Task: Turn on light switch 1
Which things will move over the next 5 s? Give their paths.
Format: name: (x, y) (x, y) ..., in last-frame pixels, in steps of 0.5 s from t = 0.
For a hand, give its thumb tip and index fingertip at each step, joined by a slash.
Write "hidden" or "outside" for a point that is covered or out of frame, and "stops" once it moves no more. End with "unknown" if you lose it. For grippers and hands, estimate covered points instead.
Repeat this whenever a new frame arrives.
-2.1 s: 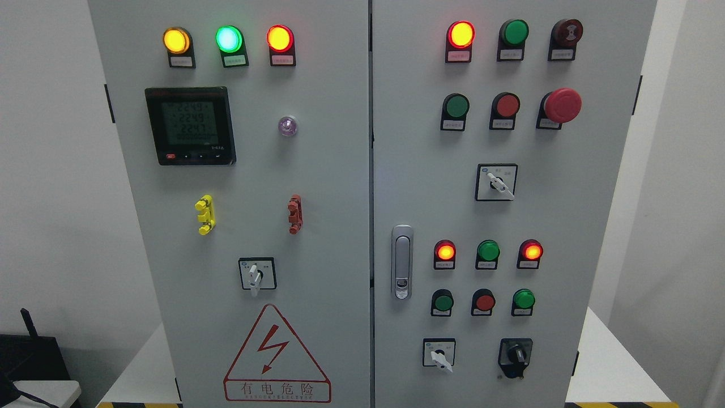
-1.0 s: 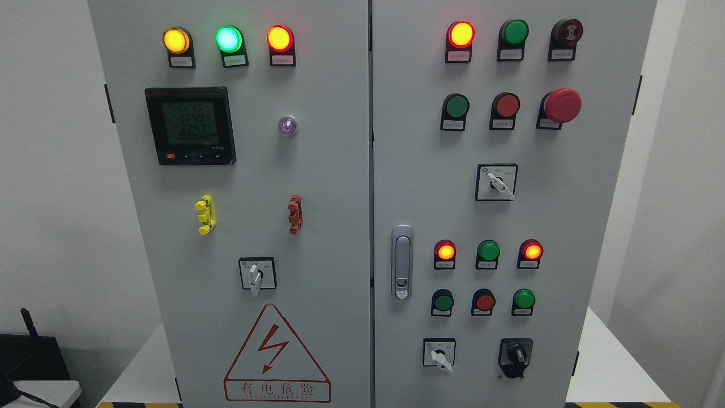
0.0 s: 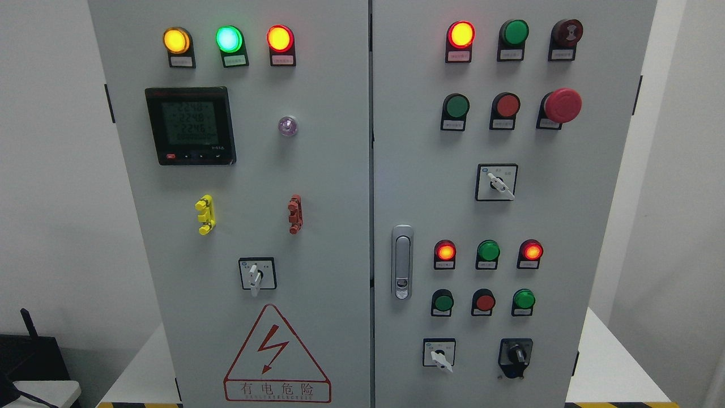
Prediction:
five-fingered robot hand: outside outside outside outside (72, 396)/(106, 387) (138, 357)/(162, 350) (189, 333)/(194, 327) (223, 317)/(213, 318) (238, 298)/(226, 308) (254, 279)/(238, 299) (258, 276)/(244, 295)

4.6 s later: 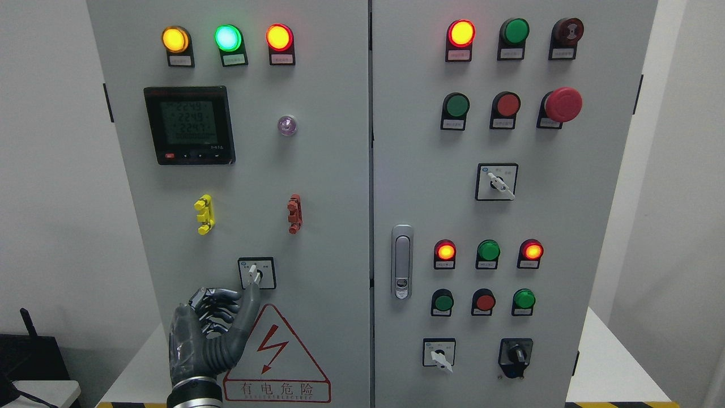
five-fingered robot hand: (257, 274)/(241, 297) (259, 276)/(245, 295) (260, 275)/(248, 292) (261, 274)/(249, 291) (262, 272)/(249, 289) stops

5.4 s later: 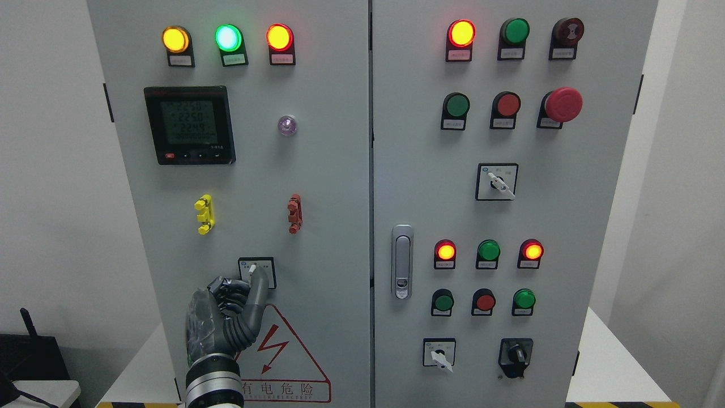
five-fingered robot hand: (259, 267)/(250, 284) (257, 266)/(250, 284) (255, 266)/(250, 283) (254, 265)/(249, 282) (253, 265)/(250, 283) (251, 264)/(254, 284) (251, 264)/(255, 285) (258, 263)/(247, 282) (261, 264)/(243, 282) (260, 274)/(241, 289) (252, 305)/(236, 316)

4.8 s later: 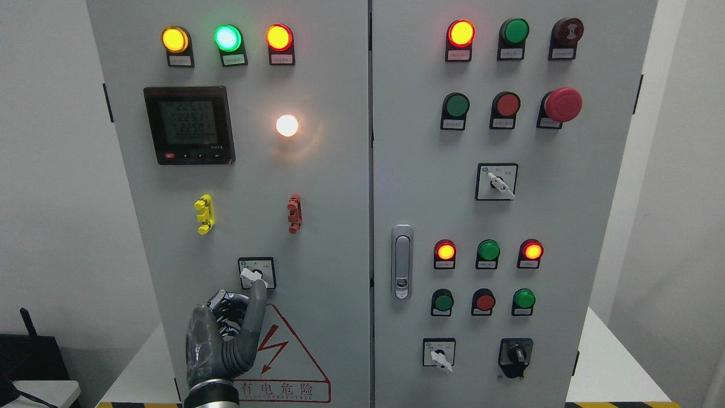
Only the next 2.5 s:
five-fingered robot hand: (259, 282)/(240, 296) (240, 342)/(230, 349) outside outside outside outside

